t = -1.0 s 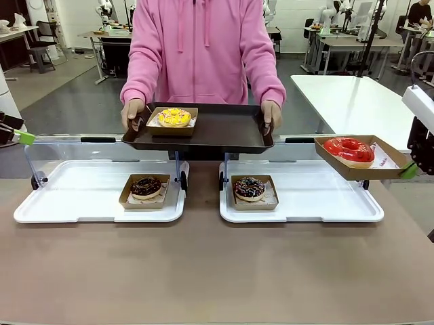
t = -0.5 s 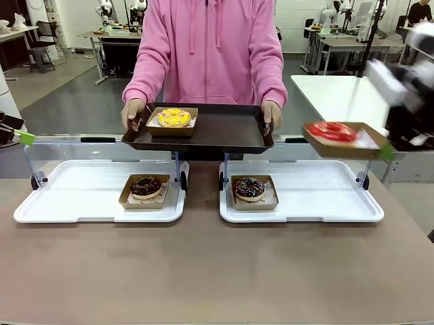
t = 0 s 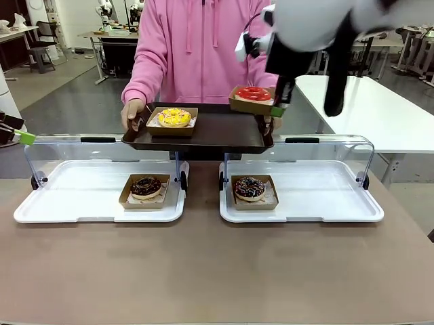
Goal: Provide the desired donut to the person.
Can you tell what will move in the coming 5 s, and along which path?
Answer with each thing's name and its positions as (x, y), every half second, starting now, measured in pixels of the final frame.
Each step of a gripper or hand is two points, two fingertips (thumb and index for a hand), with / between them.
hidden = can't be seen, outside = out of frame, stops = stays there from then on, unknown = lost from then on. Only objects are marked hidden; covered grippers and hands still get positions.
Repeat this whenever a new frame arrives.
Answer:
red glazed donut in cardboard box: (254, 100) (239, 106) (228, 112) (227, 118) (228, 121) (229, 120) (227, 113) (240, 102) (274, 92) hidden hidden
yellow sprinkled donut in cardboard box: (173, 121) (173, 121) (173, 121) (173, 121) (173, 121) (173, 121) (174, 112) (195, 106) (256, 102) hidden hidden
black serving tray: (199, 128) (199, 128) (199, 128) (199, 128) (199, 128) (199, 127) (198, 119) (217, 111) (269, 103) (314, 106) (345, 116)
hand on the left: (131, 118)/(127, 129) (131, 118)/(127, 130) (131, 118)/(128, 130) (131, 118)/(128, 130) (131, 118)/(128, 130) (131, 117)/(128, 129) (135, 108)/(130, 120) (163, 105)/(162, 121) (243, 111)/(244, 121) (311, 122)/(314, 124) (351, 131)/(356, 132)
hand on the right: (268, 122)/(275, 129) (268, 121)/(275, 129) (269, 120)/(275, 130) (269, 120)/(275, 130) (269, 120)/(275, 130) (269, 119)/(275, 129) (265, 112)/(268, 122) (268, 100)/(272, 109) (283, 84)/(290, 90) outside outside
robot's right gripper: (278, 113)/(278, 114) (258, 120)/(258, 120) (248, 125)/(248, 125) (248, 116)/(248, 133) (247, 112)/(247, 129) (249, 108)/(249, 129) (250, 110)/(250, 130) (250, 110)/(250, 130) (250, 104)/(249, 124) (313, 73)/(307, 94) (369, 102)/(362, 124)

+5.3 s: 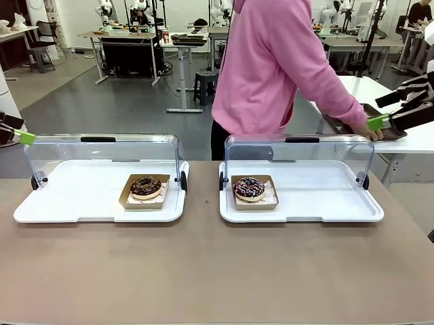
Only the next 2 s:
hand on the left: (376, 137)/(382, 137) (326, 144)/(327, 148) (277, 152)/(273, 159) (268, 154)/(261, 162) (265, 155)/(257, 162)

